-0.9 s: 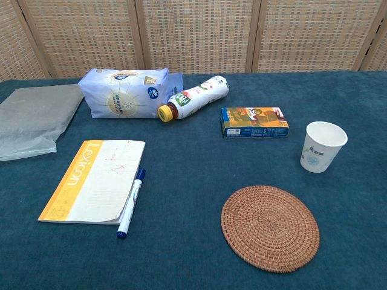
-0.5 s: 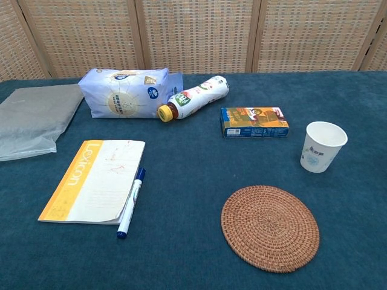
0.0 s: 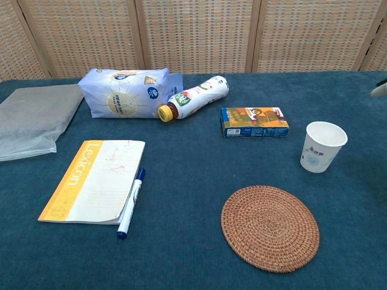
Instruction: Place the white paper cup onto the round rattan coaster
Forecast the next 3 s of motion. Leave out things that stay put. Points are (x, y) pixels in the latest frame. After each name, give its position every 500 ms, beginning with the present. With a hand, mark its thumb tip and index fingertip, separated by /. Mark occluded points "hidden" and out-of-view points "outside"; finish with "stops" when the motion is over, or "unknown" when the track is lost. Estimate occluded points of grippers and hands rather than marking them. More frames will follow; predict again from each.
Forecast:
white paper cup: (322, 146) (322, 146) (320, 147) (306, 153) (288, 178) (279, 202) (279, 203)
five-fingered robot hand: (386, 156)/(372, 94) (362, 162)/(320, 111) (332, 162)/(301, 125) (312, 163)/(288, 133) (291, 186)/(270, 161) (285, 214)/(257, 188) (296, 211)/(243, 159)

